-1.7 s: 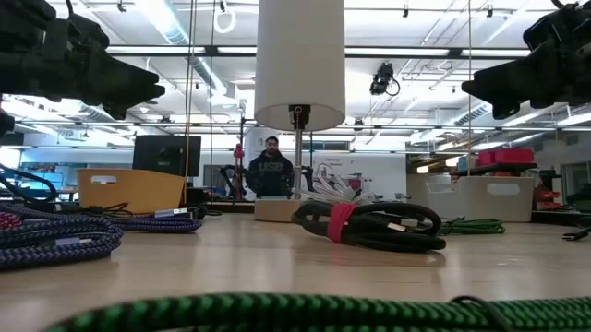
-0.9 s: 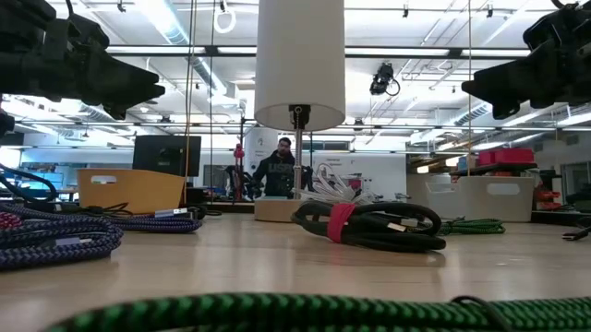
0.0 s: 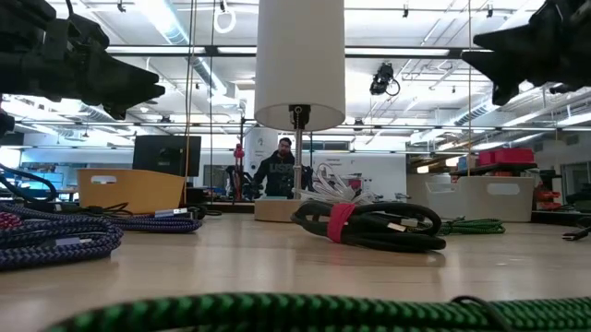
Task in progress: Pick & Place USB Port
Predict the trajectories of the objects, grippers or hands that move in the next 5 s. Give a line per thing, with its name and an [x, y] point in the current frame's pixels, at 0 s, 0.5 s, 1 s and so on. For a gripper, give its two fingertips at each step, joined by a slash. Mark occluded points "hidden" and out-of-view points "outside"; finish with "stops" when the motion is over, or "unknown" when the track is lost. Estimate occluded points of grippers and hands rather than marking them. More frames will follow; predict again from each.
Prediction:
robot's right gripper: [472, 43]/[461, 58] [449, 47]/[448, 61] [407, 134]/[416, 140] [401, 188]/[412, 193] [415, 197]/[428, 203] [403, 209]/[417, 216] [404, 222]/[416, 227] [420, 230]/[421, 230] [401, 206]/[408, 212] [383, 195]/[399, 206] [378, 207]/[396, 219]

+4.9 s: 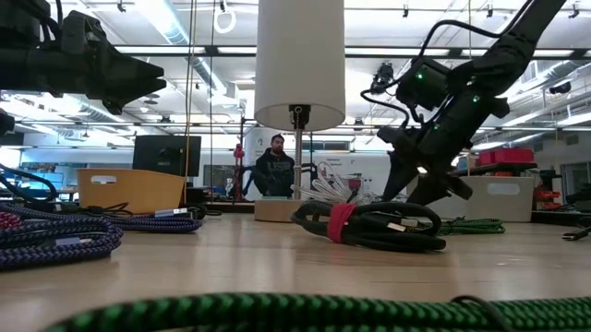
short black USB cable: [409, 222] [401, 221] [421, 174] [450, 133] [483, 156] hidden hidden hidden hidden hidden hidden
robot's right gripper: [383, 203]/[401, 214] [388, 223]/[390, 224] [400, 175]/[401, 175] [469, 133]/[470, 133] [485, 164]/[486, 164] [482, 177]/[491, 175] [465, 169]/[484, 167] [402, 96]/[409, 119] outside/[465, 42] [578, 140]/outside [589, 186]/outside

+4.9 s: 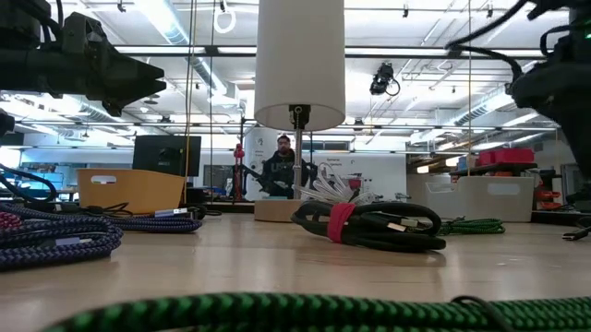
looped black USB cable: [584, 230] [584, 230] [588, 231] [586, 213] [553, 167] [501, 111] [475, 125] [474, 158] [471, 177] hidden hidden
robot's right gripper: [589, 180]/outside [585, 201]/outside [589, 242]/outside outside [555, 128]/[555, 127] [501, 110]/[501, 110] [471, 127]/[471, 127] [476, 160]/[476, 160] [475, 173]/[476, 172] [464, 174]/[478, 169] [437, 169]/[449, 172]

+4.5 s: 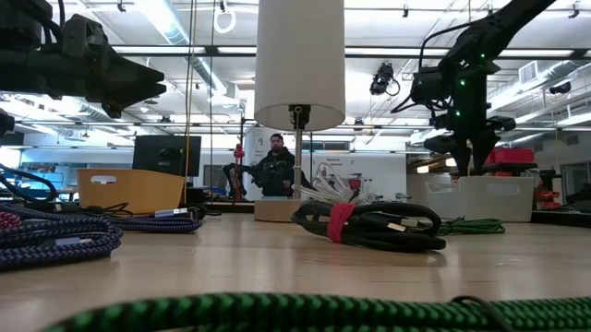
green braided cable: [456, 227] [456, 227] [456, 227] [456, 227] [456, 227] [456, 227] [456, 227] [480, 228] [380, 100] [338, 5] [339, 2]
robot's left gripper: [166, 90]/[164, 80] [166, 90]/[164, 80] [166, 91]/[164, 81] [166, 90]/[164, 80] [166, 91]/[164, 80] [166, 91]/[164, 80] [166, 91]/[164, 81] [166, 91]/[164, 81] [166, 85]/[163, 74] [155, 25]/[144, 7] outside
robot's right gripper: [464, 174]/[478, 169] [437, 169]/[449, 172] [416, 142]/[424, 154] [441, 125]/[442, 140] [454, 162]/[447, 176] [437, 192]/[430, 201] [444, 234]/[435, 236] [446, 237]/[446, 237] [359, 96]/[359, 96] outside outside

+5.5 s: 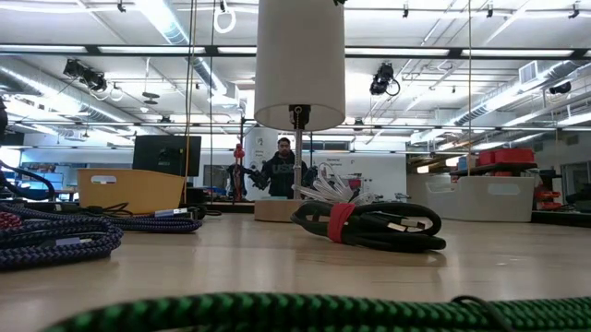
green braided cable: [338, 1] [340, 1] [332, 3] [225, 30] [138, 74] [131, 113] [143, 131] [155, 151] hidden hidden hidden
robot's left gripper: outside outside outside [219, 3]/[220, 3] [143, 59]/[144, 59] [140, 100]/[141, 100] [154, 127]/[154, 127] [152, 149]/[153, 149] [143, 160]/[149, 162] [144, 157]/[156, 160] [122, 150]/[134, 147]

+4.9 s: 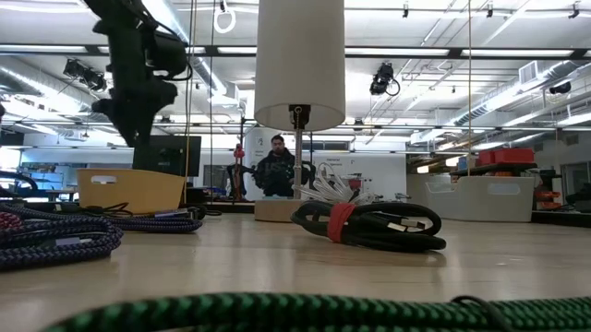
thin black bundled cable: [93, 211] [93, 211] [93, 211] [93, 211] [112, 204] [208, 30] hidden hidden hidden [329, 11] [422, 52]
robot's left gripper: [130, 146]/[141, 143] [92, 185]/[105, 183] [90, 195]/[104, 194] [90, 214]/[102, 216] [111, 205]/[112, 206] [227, 29]/[227, 26] outside outside outside outside outside
robot's right gripper: outside outside outside outside outside outside outside outside outside outside [441, 61]/[441, 61]

